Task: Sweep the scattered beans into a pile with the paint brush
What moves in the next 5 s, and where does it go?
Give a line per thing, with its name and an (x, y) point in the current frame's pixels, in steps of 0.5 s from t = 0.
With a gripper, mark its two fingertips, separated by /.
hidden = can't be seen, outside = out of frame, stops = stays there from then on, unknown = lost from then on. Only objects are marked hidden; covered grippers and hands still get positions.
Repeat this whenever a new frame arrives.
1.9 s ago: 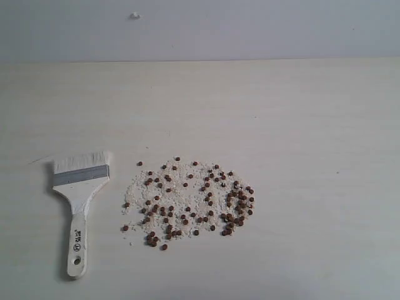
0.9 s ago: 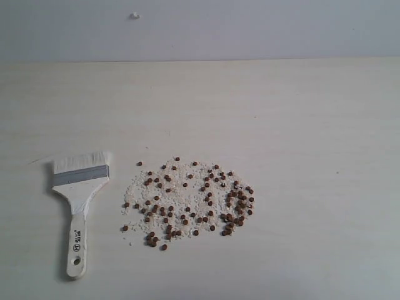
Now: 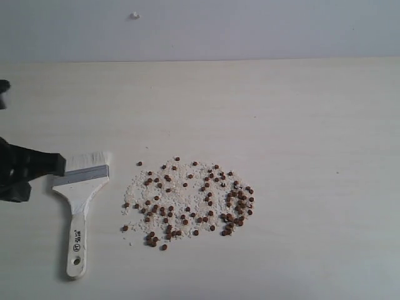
white paint brush: (80, 200) (80, 200) (80, 200) (80, 200) (82, 199) (86, 195) (76, 190) (67, 157) (82, 141) (95, 127) (104, 123)
robot's left gripper: (25, 194)/(25, 194) (60, 215)/(94, 211) (72, 216)/(104, 211) (66, 219)/(98, 215) (68, 219)/(100, 214) (80, 215)/(101, 212) (66, 205)/(88, 206) (46, 170)/(68, 175) (60, 153)/(79, 163) (82, 139)/(94, 155) (78, 126)/(86, 139)

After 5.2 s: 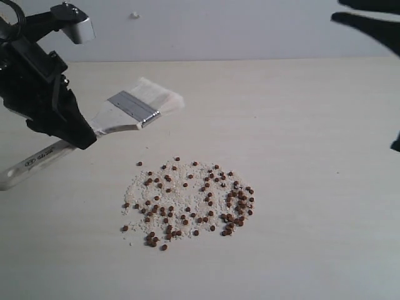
white paint brush: (107, 122) (115, 105) (120, 104) (135, 99) (136, 99) (138, 98) (140, 97) (143, 97) (147, 98) (157, 105) (203, 105)
robot's left gripper: (84, 132)/(91, 145) (93, 105)/(99, 118) (103, 112)/(109, 123) (115, 108)/(121, 118) (116, 107)/(122, 118) (117, 107)/(123, 117) (120, 106)/(126, 115) (120, 105)/(126, 115) (121, 104)/(127, 114) (103, 55)/(123, 91) outside
robot's right gripper: (337, 8)/outside (218, 124)/(204, 82) (181, 144)/(154, 91) (160, 134)/(134, 84) (164, 115)/(142, 65) (162, 116)/(142, 73) (154, 106)/(138, 77) (156, 90)/(151, 80) (156, 90)/(152, 80) (164, 99)/(162, 88) (203, 122)/(207, 114)

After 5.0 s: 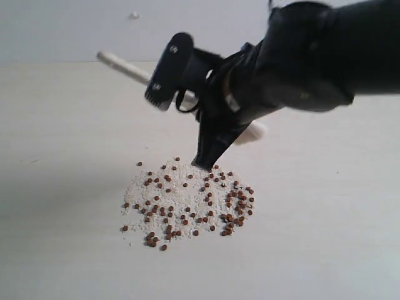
white paint brush: (203, 105) (239, 53) (240, 67) (239, 64) (238, 61) (238, 58) (238, 58) (235, 61) (226, 67) (227, 69) (223, 66)
robot's left gripper: outside outside/(130, 37) outside/(161, 35) outside/(191, 11) outside outside outside outside outside outside outside
robot's right gripper: (203, 122)/(207, 114) (220, 62)/(222, 56) (224, 83)/(225, 78) (220, 79)/(222, 74) (218, 70)/(220, 66) (218, 70)/(220, 66) (218, 70)/(220, 66) (212, 74)/(214, 71) (208, 80)/(209, 76) (207, 83)/(208, 79) (203, 75)/(208, 65)

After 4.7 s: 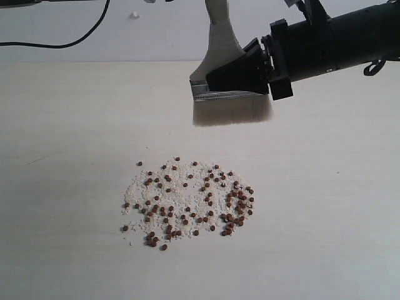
white paint brush: (226, 68) (221, 64) (218, 69) (216, 74) (226, 72) (248, 62) (271, 53) (276, 41) (278, 44) (279, 60) (319, 94)
robot's left gripper: outside outside outside outside outside (166, 23)/(166, 23) (35, 13)/(35, 13) outside stops
robot's right gripper: (207, 83)/(208, 79) (202, 72)/(208, 61) (198, 54)/(204, 40) (199, 51)/(202, 45) (214, 49)/(218, 46) (255, 29)/(262, 26) (264, 25)/(272, 22) (256, 28)/(262, 26) (256, 11)/(265, 6) (253, 33)/(261, 26) (294, 52)/(305, 48)

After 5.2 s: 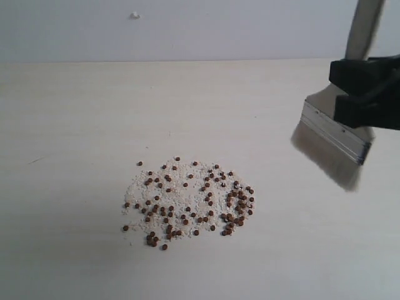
white paint brush: (345, 111) (369, 125) (387, 117) (384, 119) (328, 115) (349, 127) (322, 158) (319, 167) (280, 169) (230, 143) (246, 154)
brown beans with white grains: (188, 202) (188, 202) (188, 202) (188, 202) (188, 202) (188, 202) (188, 202) (188, 202) (186, 202) (180, 201) (179, 201)
robot's right gripper: (332, 71)/(343, 68) (362, 87)/(374, 85) (377, 45)/(389, 42) outside (299, 103)/(309, 98) (340, 102)/(352, 99) (315, 128)/(327, 126) (320, 138)/(332, 137) (283, 148)/(294, 148) (217, 119)/(227, 118) (258, 140)/(268, 138)

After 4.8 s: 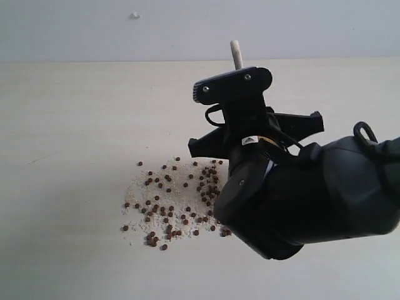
white paint brush: (251, 133) (239, 186) (209, 142) (157, 177) (105, 212) (98, 220) (121, 209) (145, 199) (155, 171) (151, 147) (122, 160)
robot's right gripper: (241, 111)/(251, 109) (230, 161)/(240, 158) (202, 124)/(213, 123) (79, 133)/(90, 125) (36, 197)/(47, 188) (79, 193)/(90, 187) (108, 183)/(118, 180) (133, 179)/(142, 176) (169, 148)/(178, 147) (138, 116)/(148, 115) (107, 134)/(117, 134)

